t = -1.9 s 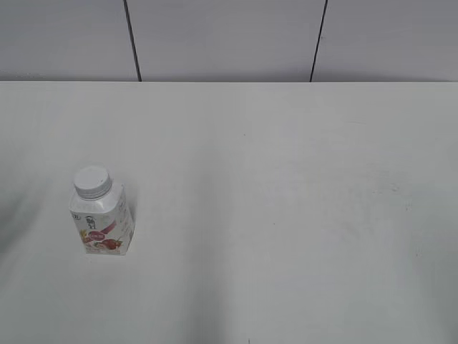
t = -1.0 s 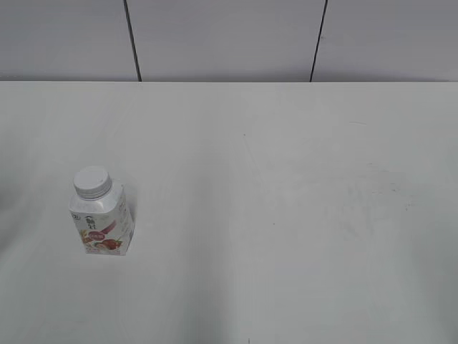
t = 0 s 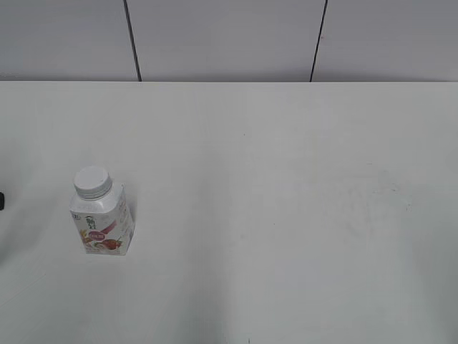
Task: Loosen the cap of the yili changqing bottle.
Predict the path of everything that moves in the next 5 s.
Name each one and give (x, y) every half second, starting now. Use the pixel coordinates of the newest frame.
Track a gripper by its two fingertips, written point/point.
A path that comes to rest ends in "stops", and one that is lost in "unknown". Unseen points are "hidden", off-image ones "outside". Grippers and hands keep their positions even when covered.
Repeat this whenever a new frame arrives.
white yogurt bottle: (102, 214) (102, 214) (102, 214) (102, 214) (102, 214) (102, 213) (113, 213) (154, 205) (205, 189) (211, 194) (215, 197)
white bottle cap: (92, 181) (92, 181) (92, 181) (92, 181) (92, 181) (92, 180) (105, 179) (148, 170) (202, 154) (209, 160) (213, 163)
robot's left gripper: outside (31, 187)/(36, 221) (73, 196)/(73, 230) (102, 203)/(98, 238) (111, 207)/(107, 240) (112, 213)/(108, 239) (123, 216)/(119, 240) (167, 201)/(164, 226) (221, 187)/(219, 212) (225, 194)/(225, 217) (225, 196)/(225, 219)

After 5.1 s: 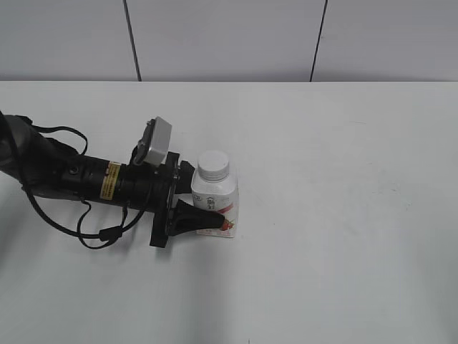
white yogurt bottle: (215, 197) (216, 194) (216, 186) (225, 193) (228, 195) (228, 194) stops
white bottle cap: (213, 163) (214, 161) (213, 152) (223, 159) (226, 161) (227, 160) stops
robot's left gripper: (225, 196)/(225, 219) (226, 194)/(225, 216) (226, 185)/(227, 206) (235, 192)/(236, 214) (237, 193)/(238, 215) (236, 193)/(238, 214) (236, 192)/(238, 213) stops
robot's right gripper: outside outside outside outside outside (300, 108)/(341, 121) (225, 126)/(266, 135) (205, 137)/(245, 144) (206, 144)/(245, 149) (204, 154)/(243, 157) (207, 159)/(243, 162)

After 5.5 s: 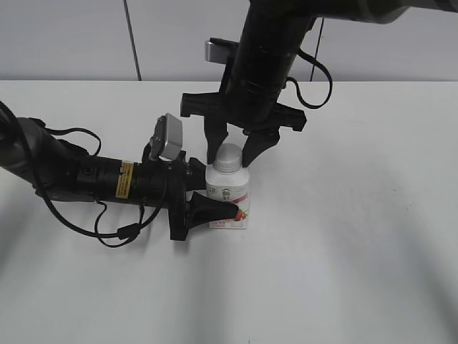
white bottle cap: (228, 156) (227, 156) (229, 158) (231, 159) (233, 135) (286, 130) (336, 129) (374, 152) (394, 172) (390, 182) (387, 183)
robot's right gripper: (210, 160)/(239, 162) (216, 168)/(234, 154) (227, 175)/(233, 156) (230, 174)/(233, 153) (219, 142)/(225, 123) (252, 109)/(271, 99) (323, 142)/(345, 141) (381, 175)/(404, 176) (380, 170)/(403, 171) (376, 184)/(399, 186) (371, 184)/(405, 186)

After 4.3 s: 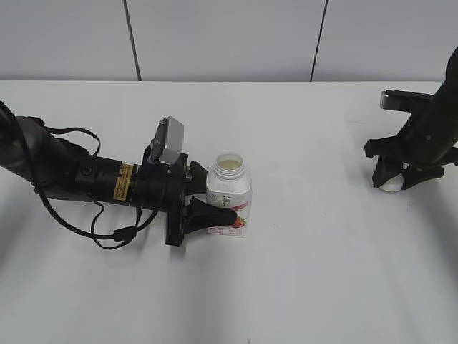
robot's left gripper: (236, 197)/(237, 218) (236, 197)/(237, 218) (236, 197)/(237, 218) (236, 195)/(238, 218) (239, 180)/(240, 212) (242, 145)/(243, 176) (204, 67)/(222, 93) (6, 34)/(54, 46) outside/(36, 87) outside outside
robot's right gripper: (376, 184)/(399, 186) (375, 184)/(401, 186) (379, 171)/(408, 174) (393, 144)/(422, 147) (393, 144)/(422, 147) (402, 136)/(432, 139) (420, 116)/(452, 120) (441, 107)/outside (456, 121)/outside outside outside

